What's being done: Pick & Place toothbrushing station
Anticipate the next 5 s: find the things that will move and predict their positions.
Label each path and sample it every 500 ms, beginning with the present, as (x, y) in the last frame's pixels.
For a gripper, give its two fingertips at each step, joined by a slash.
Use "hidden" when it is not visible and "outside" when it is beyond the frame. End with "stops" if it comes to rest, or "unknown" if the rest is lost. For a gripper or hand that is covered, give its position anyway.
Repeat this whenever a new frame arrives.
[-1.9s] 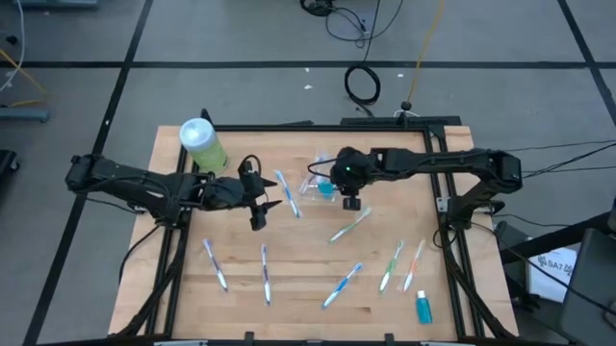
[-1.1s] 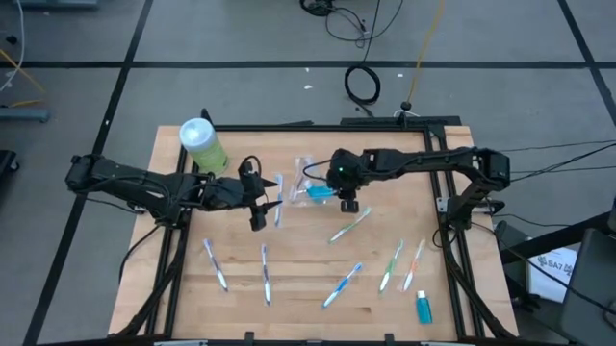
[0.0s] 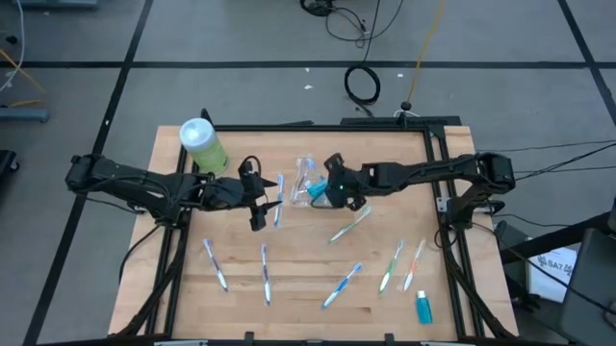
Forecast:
robot's right gripper: (333, 183)/(330, 178) (327, 175)/(322, 173) (328, 176)/(323, 178) (323, 186)/(317, 187) (316, 186)/(311, 185) (322, 177)/(320, 172) (345, 217)/(344, 208) (352, 221)/(353, 214) (358, 213)/(362, 202) (359, 219)/(362, 207) (362, 227)/(362, 214)

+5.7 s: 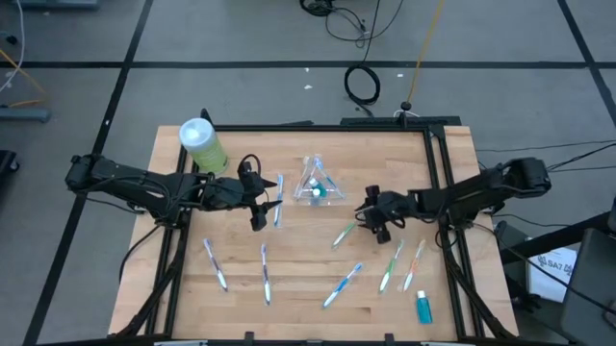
green and white toothbrush: (348, 229) (349, 227) (350, 224) (341, 224) (347, 194) (353, 172) (353, 179) (349, 185) stops
robot's right gripper: (357, 225)/(354, 211) (358, 222)/(357, 216) (357, 220)/(356, 219) (348, 217)/(348, 217) (353, 190)/(353, 190) (359, 169)/(359, 169) (359, 181)/(359, 181) (351, 183)/(351, 183) (345, 185)/(344, 185) (348, 187)/(343, 184) (354, 198)/(350, 193)

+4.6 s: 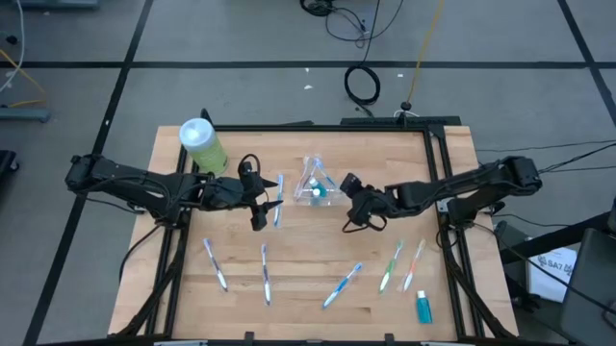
purple and white toothbrush: (216, 265) (216, 265) (216, 265) (216, 265) (216, 265) (216, 265) (216, 265) (216, 265) (221, 265) (234, 251) (253, 228)
robot's left gripper: (278, 184)/(283, 200) (278, 185)/(283, 200) (270, 193)/(277, 206) (263, 206)/(271, 215) (230, 249)/(242, 252) (209, 263)/(225, 263) (207, 264)/(222, 262) (207, 264)/(221, 263) (218, 262)/(220, 262) (229, 251)/(230, 251) (257, 228)/(257, 228)
robot's right gripper: (349, 189)/(344, 185) (353, 205)/(349, 199) (352, 208)/(352, 200) (356, 201)/(358, 193) (357, 201)/(360, 189) (357, 201)/(360, 188) (357, 191)/(362, 179) stops

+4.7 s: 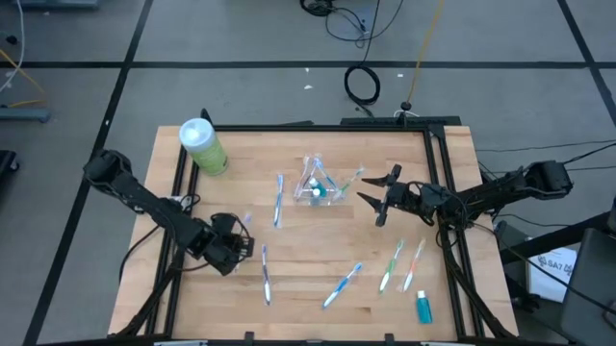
purple and white toothbrush: (241, 243) (261, 218) (282, 193) (302, 167) (310, 174) stops
robot's left gripper: (241, 241)/(241, 242) (273, 220)/(274, 221) (299, 190)/(299, 191) (303, 167)/(303, 167) (312, 176)/(312, 176) (308, 181)/(309, 181) (306, 180)/(310, 183) (308, 183)/(311, 186) (308, 182)/(312, 185) (307, 179)/(313, 187) (304, 179)/(310, 189)

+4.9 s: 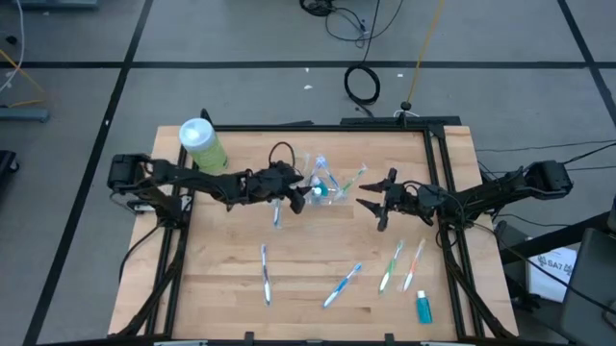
small teal bottle with white cap: (423, 308) (423, 308) (423, 308) (423, 308) (423, 308) (423, 308) (423, 308) (424, 308) (418, 303) (397, 283) (370, 250)
robot's right gripper: (356, 198)/(359, 187) (351, 222)/(351, 210) (364, 266)/(366, 257) (401, 301)/(409, 296) (420, 304)/(432, 302) (420, 292)/(431, 290) (416, 297)/(427, 295) (418, 296)/(424, 295) (414, 295)/(419, 293) (391, 272)/(395, 269) (365, 243)/(367, 239)

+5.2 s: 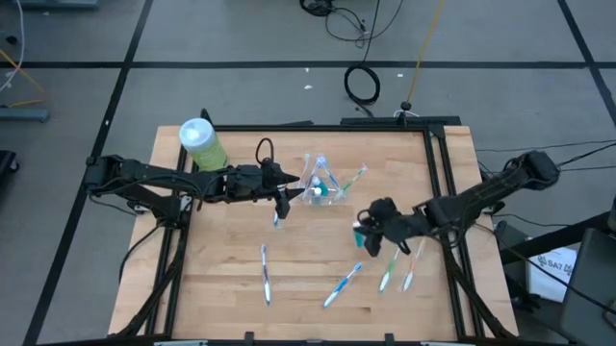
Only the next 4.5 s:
small teal bottle with white cap: (320, 188) (320, 188) (320, 188) (320, 189) (324, 190) (328, 190) stops
purple and white toothbrush: (312, 177) (312, 177) (312, 177) (312, 177) (317, 177) (321, 178) stops
small teal bottle with white cap: (359, 235) (340, 205) (327, 186) (325, 185) (330, 186) (334, 186) (338, 184) stops
pink and white toothbrush: (303, 175) (303, 175) (303, 175) (303, 175) (309, 176) (313, 176) stops
light blue toothbrush: (331, 177) (331, 177) (331, 177) (331, 177) (337, 176) (341, 175) stops
robot's right gripper: (355, 228)/(357, 224) (338, 201)/(340, 196) (325, 183)/(328, 178) (323, 185)/(324, 180) (328, 186)/(330, 181) (332, 189)/(333, 184) (331, 187)/(334, 177) (331, 186)/(334, 175) (347, 232)/(348, 220) (369, 259)/(373, 250)

